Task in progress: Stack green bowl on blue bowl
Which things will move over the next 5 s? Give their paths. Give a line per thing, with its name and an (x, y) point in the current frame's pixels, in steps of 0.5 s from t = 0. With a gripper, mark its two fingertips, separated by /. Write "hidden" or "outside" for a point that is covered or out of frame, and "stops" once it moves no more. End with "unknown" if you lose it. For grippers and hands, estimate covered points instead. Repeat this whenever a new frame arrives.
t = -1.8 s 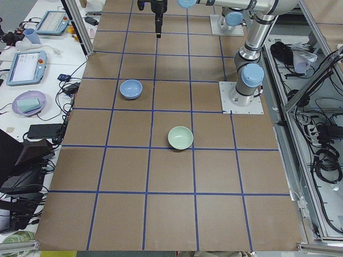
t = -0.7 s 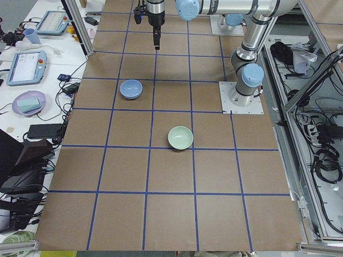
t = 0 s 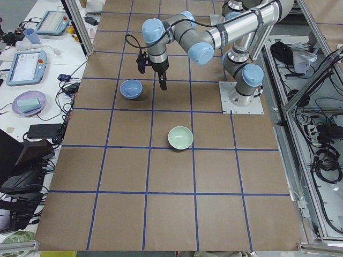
robot's left gripper: (164, 88)/(163, 74) (170, 117)/(169, 101) (177, 140)/(177, 124) (178, 151)/(179, 135) (179, 154)/(180, 139) (180, 155)/(181, 139) (180, 155)/(181, 140) (181, 156)/(182, 142) (182, 156)/(183, 145) (182, 152)/(182, 149) (182, 151)/(182, 148)

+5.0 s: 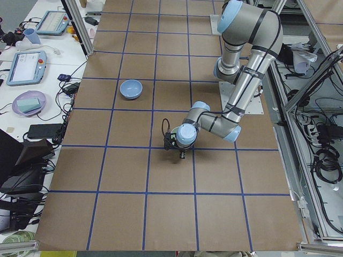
green bowl: (181, 138) (178, 133) (175, 129) (172, 124) (154, 108) (138, 91) (132, 86) (130, 84) (128, 83) (130, 84) (130, 86)
robot's left gripper: (182, 151)/(182, 148) (182, 150)/(182, 148) (181, 147)/(181, 145) (173, 139)/(173, 137) (154, 119)/(154, 117) (137, 100)/(137, 99) (131, 94)/(131, 92) (129, 94)/(128, 93) (129, 92)/(129, 91) stops

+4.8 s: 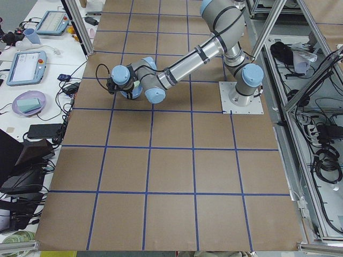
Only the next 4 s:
robot's left gripper: (131, 92)/(131, 91) (131, 95)/(130, 88) (130, 91)/(128, 77) (135, 77)/(134, 64) (147, 56)/(147, 44) (157, 40)/(157, 29) (159, 38)/(159, 27) (160, 40)/(160, 29) (161, 41)/(161, 30)

